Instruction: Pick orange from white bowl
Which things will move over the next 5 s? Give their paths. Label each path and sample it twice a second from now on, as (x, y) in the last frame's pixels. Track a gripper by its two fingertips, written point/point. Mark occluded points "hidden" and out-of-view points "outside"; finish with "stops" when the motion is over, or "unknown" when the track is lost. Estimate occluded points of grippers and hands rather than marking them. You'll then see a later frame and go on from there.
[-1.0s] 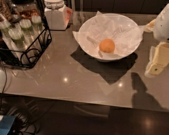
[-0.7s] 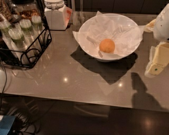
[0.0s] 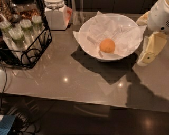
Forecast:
robot gripper: (140, 64)/(137, 23) (133, 58)/(130, 21) (132, 56)/(129, 20) (125, 51)/(123, 22) (118, 46)/(116, 25) (112, 43)/(110, 26) (108, 44)/(107, 24) (106, 46)/(106, 28) (106, 49)/(106, 33) (105, 52)/(105, 37) (104, 53)/(105, 39)

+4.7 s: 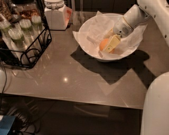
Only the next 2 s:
orange: (107, 46) (107, 46) (107, 46) (108, 45) (111, 43)
robot gripper: (104, 52)/(105, 38) (103, 53)/(105, 40) (104, 53)/(105, 41) (105, 53)/(106, 41) (107, 51)/(107, 39)

